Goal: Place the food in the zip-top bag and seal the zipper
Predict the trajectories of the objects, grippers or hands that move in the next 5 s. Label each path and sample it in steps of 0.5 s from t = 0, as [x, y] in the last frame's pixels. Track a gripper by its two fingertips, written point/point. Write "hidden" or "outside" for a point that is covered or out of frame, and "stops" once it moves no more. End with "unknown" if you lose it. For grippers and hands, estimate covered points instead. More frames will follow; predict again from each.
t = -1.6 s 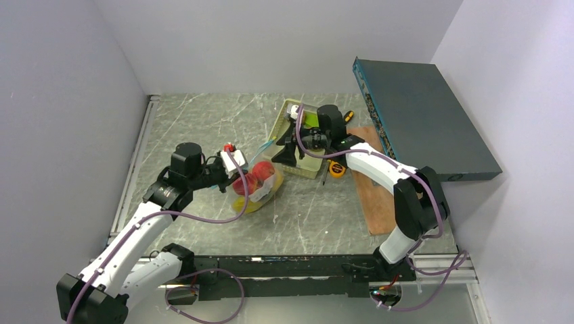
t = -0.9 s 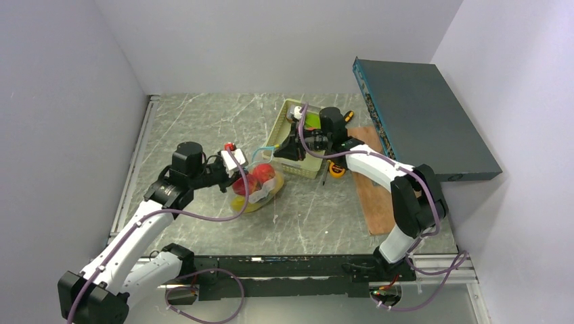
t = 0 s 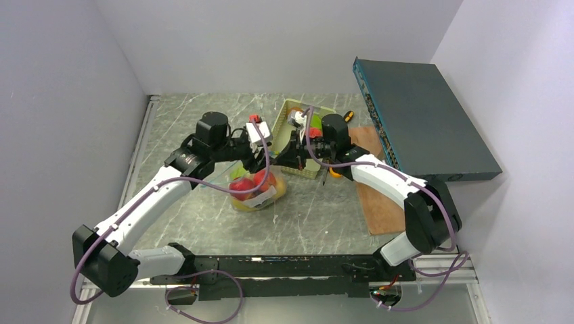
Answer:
robot's left gripper: [272, 146]/[277, 161] [273, 154]/[275, 166] [274, 162]/[274, 165] [270, 158]/[271, 165] [269, 158]/[270, 165] [269, 163]/[270, 165] [269, 163]/[270, 167] [270, 167]/[270, 167] stops
robot's right gripper: [272, 162]/[272, 162] [265, 170]/[266, 170] [267, 169]/[267, 169] [266, 169]/[266, 169] [266, 171]/[266, 171] [266, 171]/[266, 171] [266, 172]/[266, 172] [266, 172]/[266, 172] [273, 171]/[273, 171] stops

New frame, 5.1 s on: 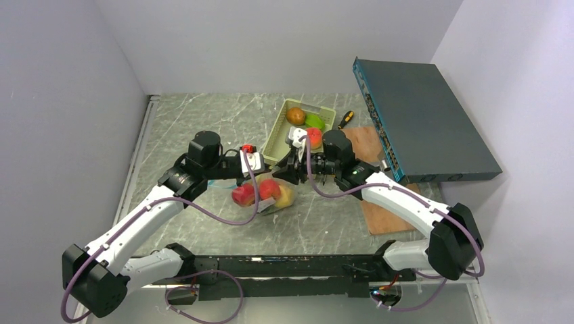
clear zip-top bag with fruit: [262, 192] [262, 192] [263, 192] [267, 192] [271, 192] [273, 193] [273, 193] [273, 190] [286, 182] [296, 183] [306, 184]
robot's right gripper: [272, 175]/[274, 167] [269, 172]/[270, 170] [277, 168]/[277, 168] [301, 162]/[302, 161] [292, 169]/[298, 162] [276, 171]/[279, 160] [271, 174]/[271, 171] [276, 166]/[276, 166] [306, 152]/[307, 152] [323, 156]/[324, 156] [335, 158]/[336, 158]

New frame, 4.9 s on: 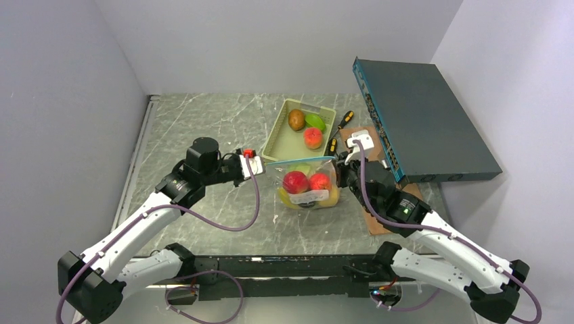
clear zip-top bag with fruit: [306, 183] [307, 190] [306, 195] [297, 196] [261, 181] [215, 158] [146, 159] [163, 154] [172, 150] stops
robot's left gripper: [264, 166]/[264, 166] [265, 160]/[270, 184] [284, 170]/[286, 189] [286, 183]/[286, 183] [255, 169]/[255, 169] [201, 139]/[201, 139] [147, 138]/[147, 138] [167, 136]/[172, 137] [179, 130]/[203, 137] [185, 107]/[214, 118] [148, 117]/[183, 135]
robot's right gripper: [335, 158]/[336, 158] [316, 170]/[316, 170] [303, 175]/[304, 174] [298, 177]/[300, 174] [304, 165]/[330, 150] [309, 160]/[337, 148] [306, 162]/[334, 149] [305, 162]/[332, 150] [314, 162]/[342, 150] [353, 142]/[385, 133] [418, 134]/[451, 130]

